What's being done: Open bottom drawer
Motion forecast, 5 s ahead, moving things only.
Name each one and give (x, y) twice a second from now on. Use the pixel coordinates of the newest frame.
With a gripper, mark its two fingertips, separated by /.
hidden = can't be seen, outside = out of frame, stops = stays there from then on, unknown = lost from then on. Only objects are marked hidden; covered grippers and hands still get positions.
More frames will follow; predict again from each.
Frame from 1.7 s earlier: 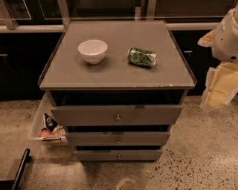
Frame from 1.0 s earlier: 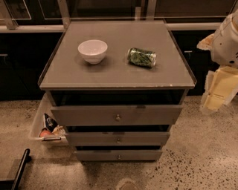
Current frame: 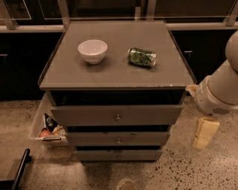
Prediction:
robot gripper with yellow fingers: (186, 88)/(197, 149) (191, 99)/(202, 163) (190, 104)/(202, 167) (183, 108)/(196, 167) (170, 115)/(180, 170) (165, 121)/(172, 172) (163, 123)/(169, 173) (163, 126)/(168, 174) (163, 132)/(167, 176) (163, 138)/(167, 179) (162, 141)/(166, 181)

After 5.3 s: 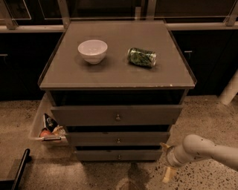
robot gripper with yellow fingers: (161, 144)/(165, 182) (157, 148)/(160, 185) (152, 152)/(155, 188) (149, 152)/(152, 189) (148, 150)/(150, 186) (147, 148)/(149, 183) (147, 147)/(149, 181) (147, 147)/(149, 179) (148, 147)/(148, 178) (147, 147)/(147, 176) (147, 147)/(146, 174)

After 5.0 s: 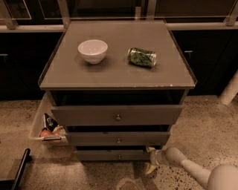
gray drawer with round knob: (119, 153) (119, 153) (119, 153) (119, 153) (118, 154) (118, 155) (118, 156) (118, 156) (118, 157) (118, 160) (118, 161)
robot gripper with yellow fingers: (147, 147)/(146, 174) (146, 148)/(145, 171) (146, 148)/(144, 171) (145, 148)/(144, 169) (143, 148)/(142, 163) (141, 149)/(140, 160) (141, 151)/(140, 161) (141, 151)/(141, 162) (142, 152)/(142, 166) (145, 156)/(144, 167) (146, 159)/(145, 169)

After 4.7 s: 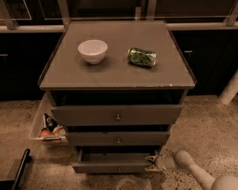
gray drawer with round knob: (118, 161) (118, 161) (118, 161) (118, 161) (118, 163) (118, 164) (118, 166) (118, 167) stops
robot gripper with yellow fingers: (145, 158)/(145, 169) (146, 159)/(145, 169) (146, 159)/(145, 169) (147, 158)/(147, 174) (150, 157)/(150, 189) (150, 162)/(150, 186) (150, 167)/(150, 183) (149, 170)/(149, 181) (149, 170)/(149, 181) (149, 170)/(150, 184) (150, 172)/(151, 186)

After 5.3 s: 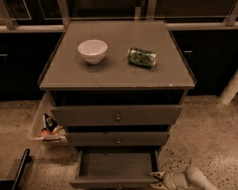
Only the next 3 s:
robot gripper with yellow fingers: (150, 174)/(151, 185) (151, 177)/(152, 188) (151, 176)/(151, 187) (152, 171)/(154, 189) (152, 163)/(157, 189) (152, 157)/(158, 189) (153, 151)/(160, 189)

